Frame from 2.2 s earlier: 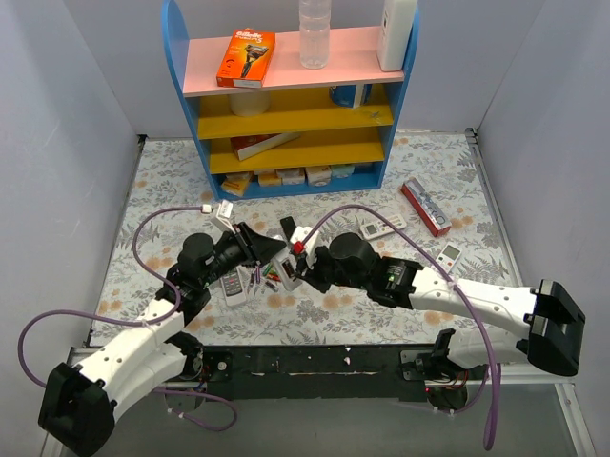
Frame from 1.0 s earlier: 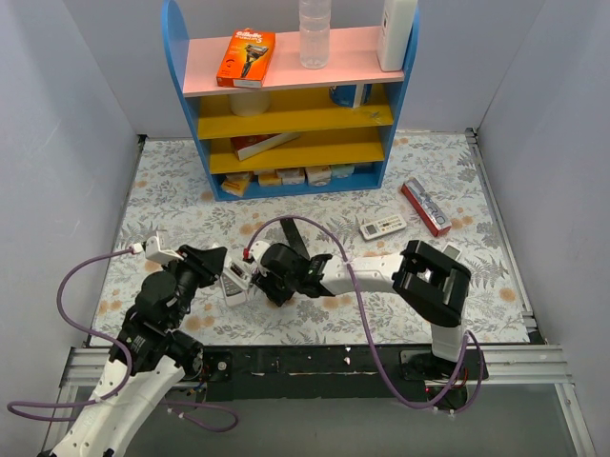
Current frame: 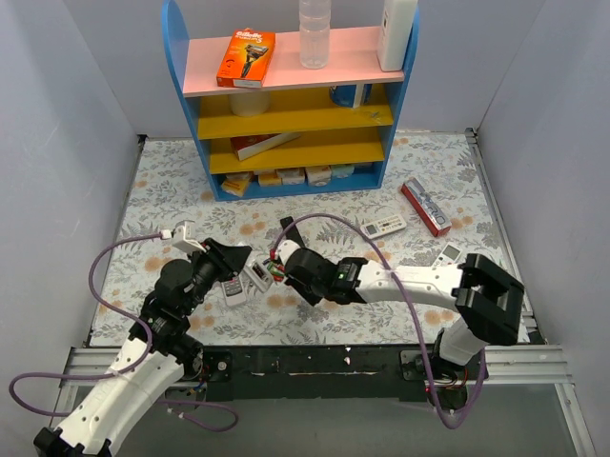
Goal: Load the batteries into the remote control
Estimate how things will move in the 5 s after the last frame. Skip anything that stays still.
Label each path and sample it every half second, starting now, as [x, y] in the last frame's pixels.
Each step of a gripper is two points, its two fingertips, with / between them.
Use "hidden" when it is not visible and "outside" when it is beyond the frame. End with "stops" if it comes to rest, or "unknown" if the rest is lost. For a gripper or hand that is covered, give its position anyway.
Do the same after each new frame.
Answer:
white remote control: [254, 270] [281, 265] [285, 265] [284, 267] [284, 269] [284, 270] [285, 271] [287, 274] [289, 274] [290, 270] [291, 268]
robot's left gripper: [244, 248]/[249, 246] [273, 244]/[276, 243] [279, 242]/[281, 240] [279, 245]/[281, 243] [278, 247]/[280, 244] [279, 248]/[280, 246] [279, 249]/[280, 246] [280, 251]/[281, 248] [283, 254]/[284, 251] [288, 252]/[289, 249] [290, 250]/[291, 247]
robot's right gripper: [305, 290]/[305, 290] [302, 266]/[302, 266] [298, 272]/[298, 272] [296, 275]/[296, 275] [294, 277]/[294, 277] [291, 275]/[291, 275] [291, 277]/[293, 275] [287, 277]/[293, 272] [308, 279]/[311, 269] [309, 290]/[308, 281] [304, 292]/[302, 285]

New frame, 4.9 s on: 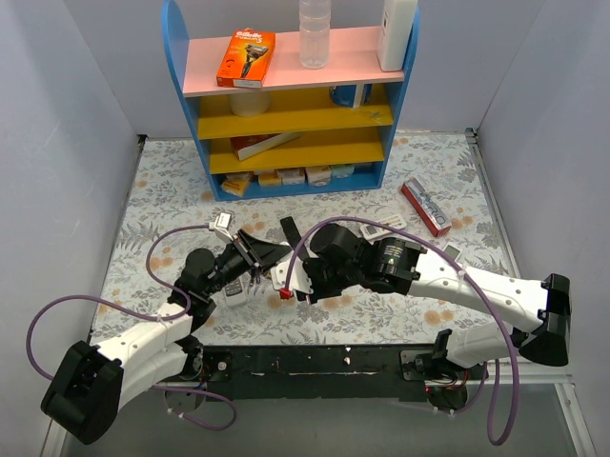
white remote control: [291, 268] [291, 268] [291, 268] [290, 270] [289, 275] [283, 274] [282, 277] [283, 280] [284, 282] [286, 281] [288, 273]
robot's left gripper: [290, 250]/[291, 247] [291, 251]/[292, 248] [291, 251]/[292, 248] [289, 253]/[291, 250] [284, 252]/[286, 250] [277, 253]/[280, 251] [276, 256]/[280, 254] [277, 259]/[281, 257] [279, 260]/[282, 258] [278, 261]/[281, 258] [281, 252]/[282, 249]
robot's right gripper: [304, 292]/[303, 284] [301, 288]/[300, 284] [298, 284]/[297, 282] [294, 282]/[294, 280] [295, 275]/[297, 268] [333, 256]/[354, 246] [344, 271]/[358, 264] [349, 278]/[356, 274] [349, 275]/[350, 275] [334, 259]/[334, 259] [295, 255]/[295, 255]

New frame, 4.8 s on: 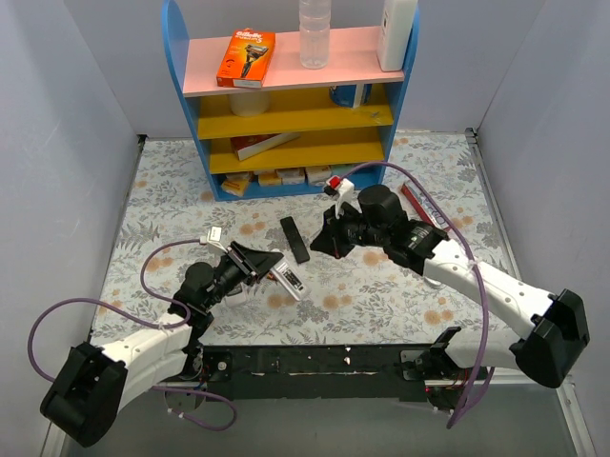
white remote control: [288, 277] [287, 267] [286, 260] [285, 256] [285, 255] [284, 257] [285, 259] [284, 264] [286, 263] [285, 261] [284, 267]
small battery: [293, 279] [291, 269] [291, 263] [291, 259] [290, 259] [290, 261] [291, 263] [290, 267] [291, 265] [290, 264] [289, 270]
white battery cover: hidden hidden hidden hidden [289, 271] [291, 271] [296, 274] [300, 277] [301, 280] [301, 291] [315, 313]
robot's left gripper: [280, 256]/[282, 253] [281, 247]/[281, 245] [279, 241]/[279, 239] [277, 238]/[277, 236] [277, 238]/[276, 236] [276, 240]/[276, 238] [276, 241]/[276, 239] [275, 246]/[276, 243] stops
robot's right gripper: [310, 245]/[310, 245] [284, 265]/[284, 265] [282, 278]/[282, 278] [284, 279]/[284, 279] [287, 274]/[287, 274] [289, 276]/[289, 276] [294, 279]/[294, 279] [301, 278]/[301, 277] [303, 282]/[305, 282] [306, 277]/[308, 276] [315, 273]/[324, 270]

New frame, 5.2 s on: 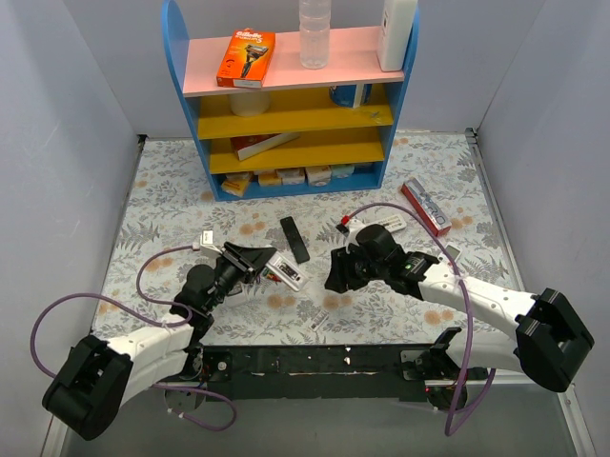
white remote control: [284, 269] [274, 274] [255, 278] [250, 279] [256, 277] [268, 277] [281, 274] [286, 272] stops
small battery: [289, 271] [279, 277] [260, 279] [255, 280] [261, 278] [273, 278] [285, 276] hidden hidden hidden hidden
robot's left gripper: [273, 251]/[274, 248] [264, 253]/[266, 249] [238, 257]/[241, 253] [233, 261]/[237, 257] [238, 258]/[242, 254] [257, 258]/[260, 255] [271, 254]/[274, 251] [280, 249]/[282, 248] stops
robot's right gripper: [325, 285]/[336, 280] [326, 313]/[332, 297] [325, 323]/[321, 303] [323, 326]/[318, 311] [323, 322]/[320, 314] [331, 322]/[332, 314] [310, 285]/[314, 277] [303, 283]/[309, 276] [298, 281]/[304, 275] stops

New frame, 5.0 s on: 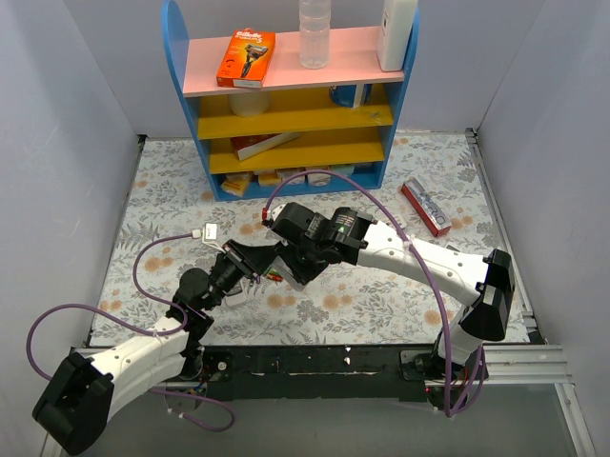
white remote control: [286, 269] [286, 268] [287, 267] [288, 268] [288, 268] [288, 268] [288, 267] [289, 259] [293, 258] [318, 270] [392, 273]
white battery cover: hidden hidden hidden hidden hidden hidden [294, 275] hidden hidden hidden [394, 281]
robot's left gripper: [279, 246]/[282, 246] [280, 245]/[282, 244] [280, 244]/[282, 243] [279, 248]/[280, 246] [278, 248]/[278, 246] [277, 248]/[278, 246] [279, 244]/[280, 242] [282, 235]/[284, 232] [283, 238]/[285, 235] [267, 235]/[285, 225] [227, 234]/[255, 223]
robot's right gripper: [297, 278]/[304, 272] [297, 276]/[303, 271] [298, 275]/[303, 271] [300, 275]/[302, 272] [299, 274]/[303, 270] [299, 275]/[305, 269] [290, 272]/[308, 253] [280, 270]/[299, 246] [285, 266]/[298, 251] [312, 276]/[325, 264] [386, 276]/[403, 274]

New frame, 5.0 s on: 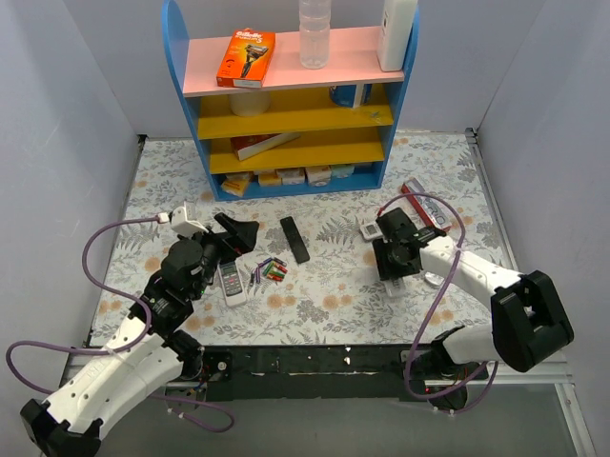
white remote control: [391, 273] [402, 272] stops
black remote control: [295, 240] [295, 240] [295, 240] [295, 240] [296, 242] [303, 249] [305, 252] [295, 245] [291, 245] [290, 245] [283, 238]
robot's left gripper: [229, 232]/[256, 222] [219, 247]/[249, 235] [230, 254]/[261, 243] [237, 255]/[266, 242] [235, 258]/[263, 243] [237, 258]/[265, 244] [244, 251]/[268, 242] [268, 234]/[283, 232] [286, 228]/[293, 230] [289, 228]/[293, 228] [279, 223]/[286, 219]
robot's right gripper: [384, 277]/[401, 274] [395, 274]/[412, 274] [384, 244]/[413, 243] [326, 241]/[351, 232] [285, 254]/[306, 244] [294, 256]/[305, 251] [306, 266]/[318, 260] [299, 260]/[306, 252] [301, 266]/[303, 259] [300, 268]/[305, 256] [289, 253]/[305, 233]

